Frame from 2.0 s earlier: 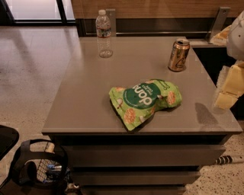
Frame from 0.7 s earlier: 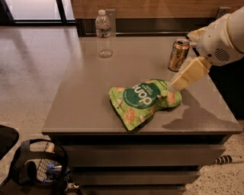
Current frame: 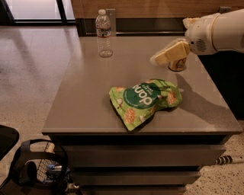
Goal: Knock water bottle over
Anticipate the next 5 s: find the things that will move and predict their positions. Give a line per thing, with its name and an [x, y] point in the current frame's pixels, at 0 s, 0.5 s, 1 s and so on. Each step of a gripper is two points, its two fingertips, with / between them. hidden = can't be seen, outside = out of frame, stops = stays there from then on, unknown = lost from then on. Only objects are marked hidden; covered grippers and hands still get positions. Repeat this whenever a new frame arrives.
robot gripper with yellow fingers: [153, 61]/[184, 21] [153, 56]/[186, 17] [146, 50]/[179, 14] [135, 45]/[167, 14] [125, 42]/[155, 14] [114, 40]/[143, 15] [108, 36]/[136, 16] [103, 34]/[133, 17] [97, 33]/[127, 16] [97, 32]/[118, 20] [98, 31]/[110, 24]

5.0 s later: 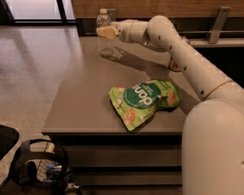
clear plastic water bottle: [105, 34] [104, 34] [103, 34] [104, 33] [107, 31] [115, 29] [120, 29] [123, 34] [126, 43] [122, 48] [118, 53]
robot gripper with yellow fingers: [98, 31]/[110, 24] [97, 31]/[108, 24] [97, 31]/[106, 25] [97, 31]/[106, 25] [100, 29]/[107, 23] [106, 27]/[113, 21] [111, 27]/[117, 21] [114, 33]/[120, 26] [117, 42]/[122, 35] [113, 49]/[118, 42] [110, 56]/[114, 48]

